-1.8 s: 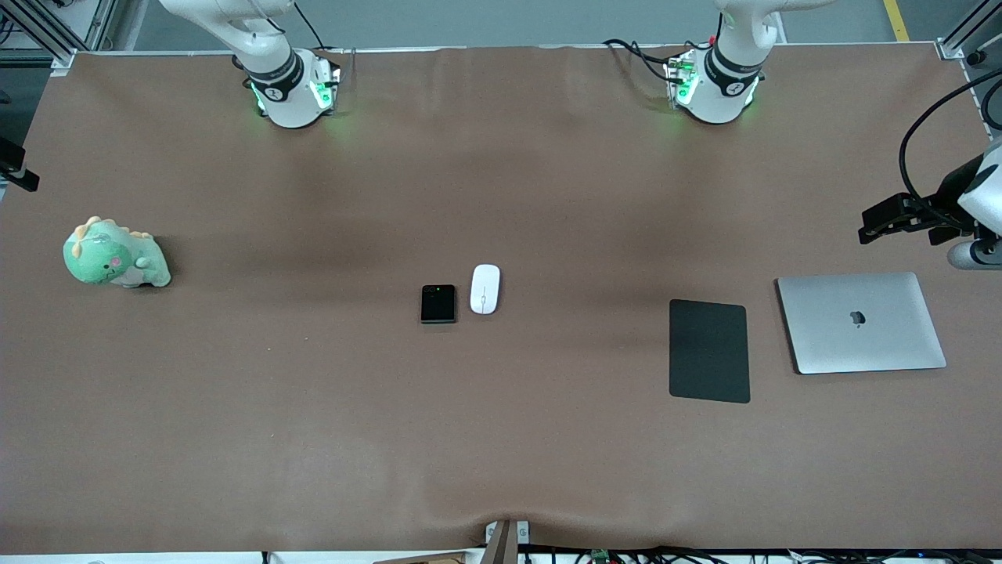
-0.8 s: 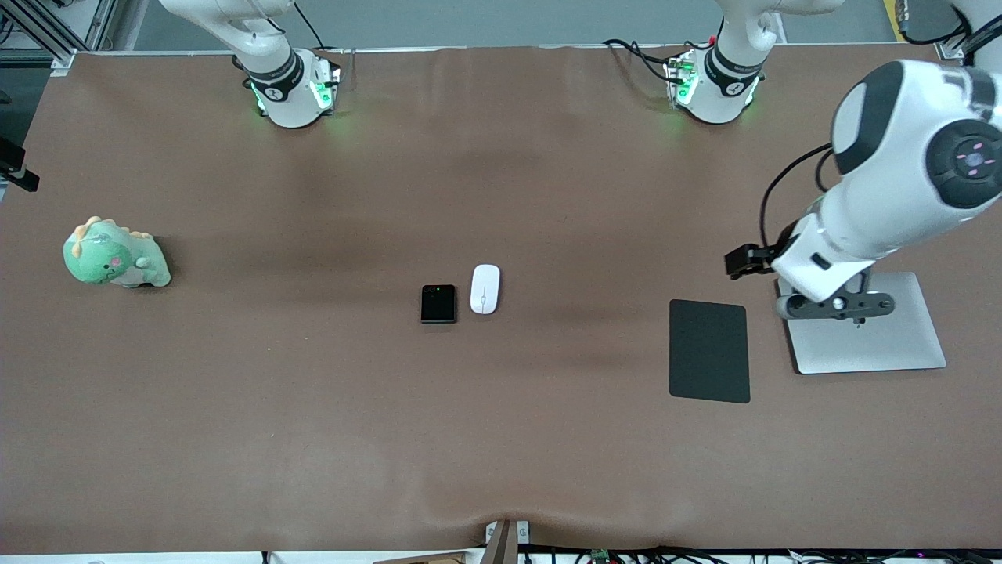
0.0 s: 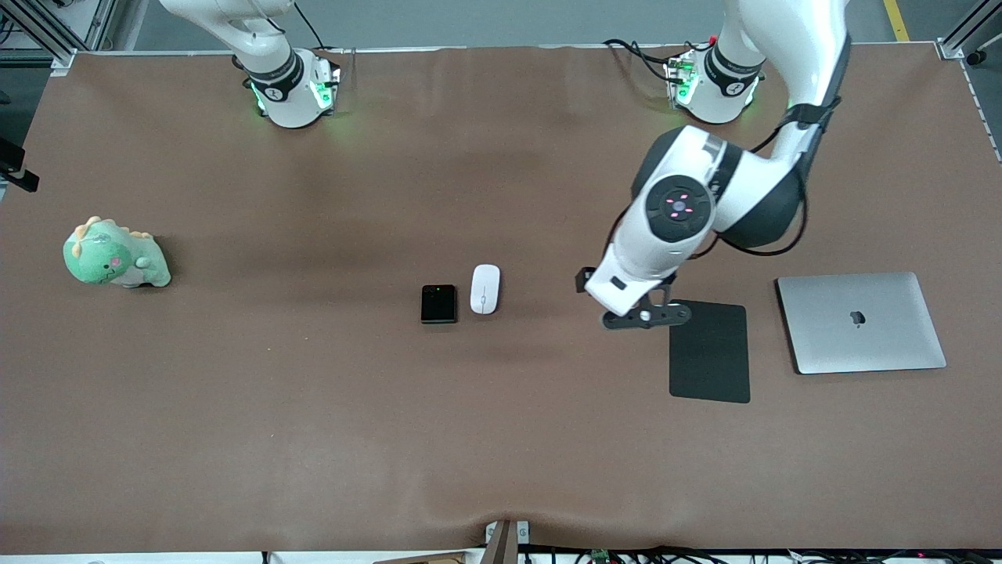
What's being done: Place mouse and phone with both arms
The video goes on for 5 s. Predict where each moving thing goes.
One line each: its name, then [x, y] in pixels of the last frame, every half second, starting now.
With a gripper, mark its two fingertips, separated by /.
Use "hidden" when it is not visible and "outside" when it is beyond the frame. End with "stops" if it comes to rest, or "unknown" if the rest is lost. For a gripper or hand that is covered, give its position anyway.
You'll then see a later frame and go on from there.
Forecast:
robot's left gripper: [593, 291]/[643, 287] [526, 296]/[572, 291] [485, 291]/[527, 288] [473, 282]/[514, 280] [469, 286]/[508, 286] [471, 286]/[502, 285] [472, 295]/[499, 294] [506, 310]/[536, 305] [572, 327]/[604, 321] [636, 346]/[669, 340] [670, 349]/[702, 344]
robot's right gripper: outside/[35, 186] outside/[36, 187] outside/[37, 187] outside/[37, 187] outside/[38, 188] outside/[50, 197] [49, 268]/[110, 262] [76, 279]/[136, 270] [150, 290]/[207, 274] [230, 301]/[279, 281] [291, 284]/[340, 277]

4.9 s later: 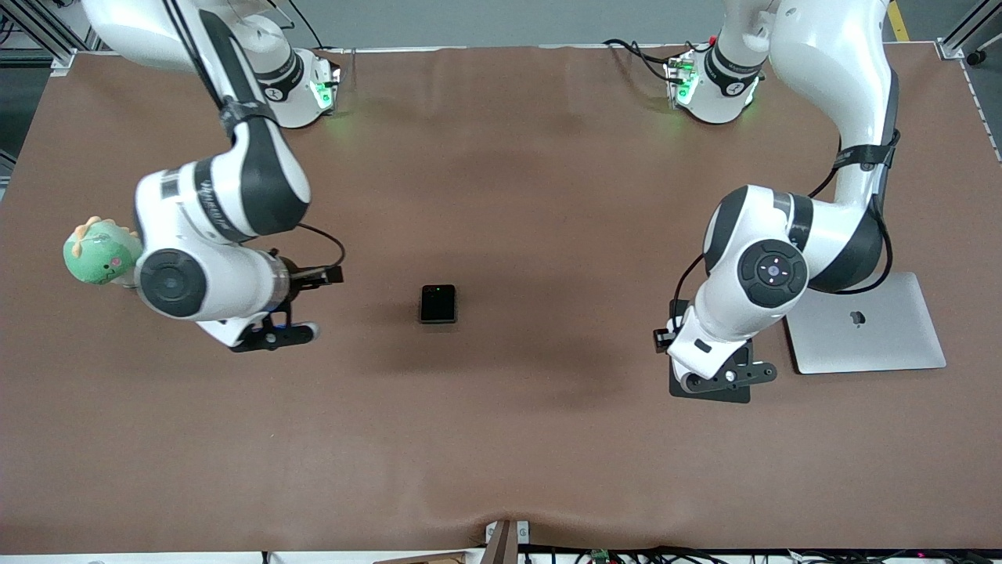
white computer mouse: hidden [709, 340] [716, 344] [722, 357] [720, 363] stops
small black phone: [438, 304] [438, 304] [438, 304] [438, 304] [438, 304] [438, 304] [420, 301] [376, 292] [331, 287] [286, 286] [240, 284]
robot's left gripper: [667, 349]/[700, 345] [694, 344]/[725, 341] [703, 344]/[733, 343] [708, 360]/[737, 359] [698, 363]/[733, 363] [710, 366]/[755, 366] [776, 329]/[833, 328] [844, 262]/[907, 262] [841, 230]/[907, 233] [845, 211]/[912, 215] [840, 189]/[907, 194]
robot's right gripper: [285, 284]/[334, 276] [351, 294]/[397, 293] [399, 298]/[440, 299] [413, 301]/[452, 303] [417, 302]/[456, 303] [423, 303]/[455, 303] [412, 296]/[444, 298] [362, 286]/[396, 289] [304, 280]/[338, 281] [243, 276]/[277, 276] [214, 282]/[246, 281]

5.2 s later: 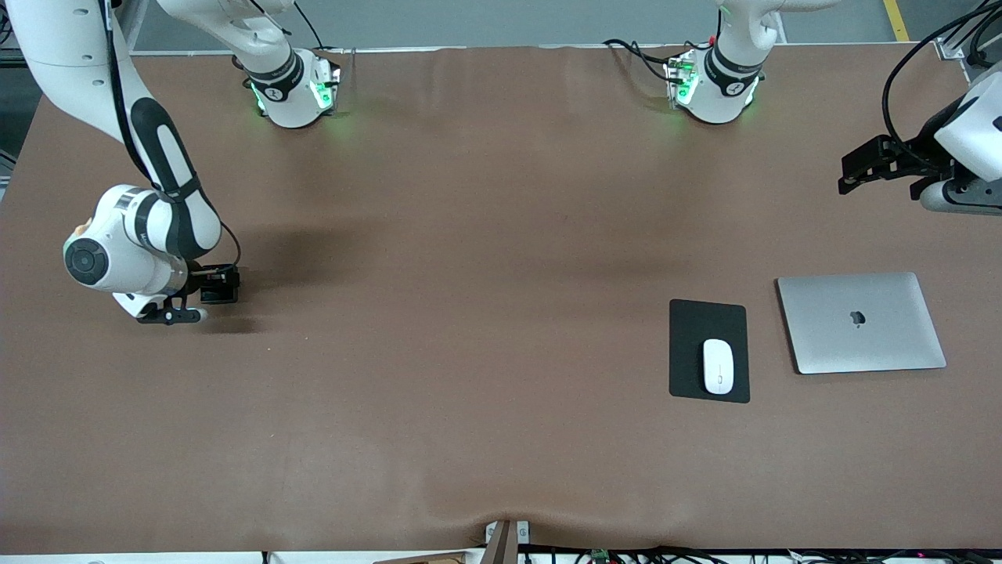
robot's left gripper: [842, 189]/[909, 194] [849, 191]/[916, 195] [855, 195]/[922, 199] [856, 195]/[923, 199] [856, 195]/[924, 199] stops
robot's right gripper: [203, 282]/[235, 281] [206, 281]/[236, 281] [216, 278]/[250, 279] [212, 273]/[249, 271] [147, 283]/[191, 279] [83, 298]/[137, 292] [27, 303]/[88, 299] [12, 298]/[74, 293] [20, 264]/[78, 255] outside/[58, 248] outside/[63, 227]

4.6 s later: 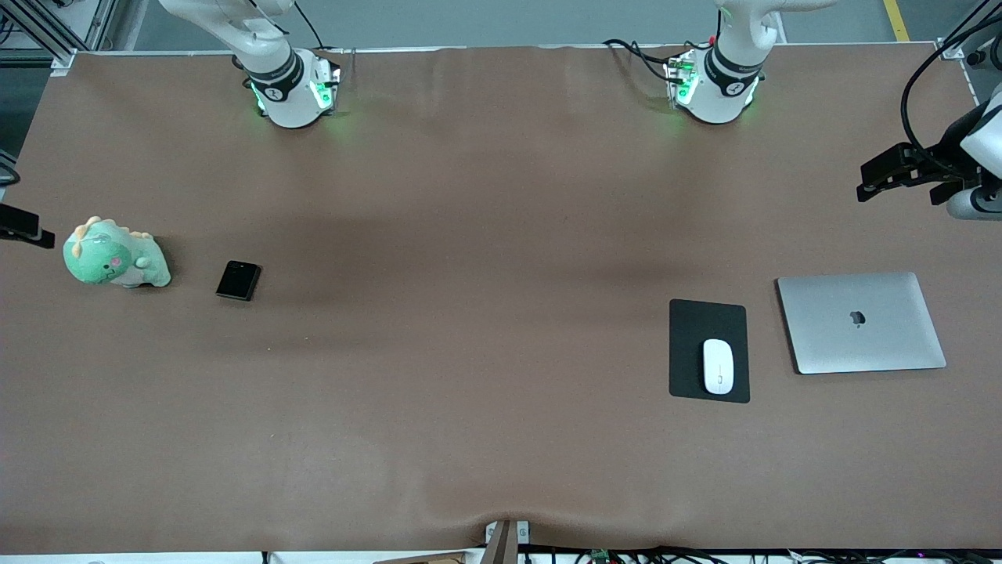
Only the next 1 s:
robot's right gripper: outside/[51, 241] [5, 232]/[71, 221] [28, 214]/[93, 199]

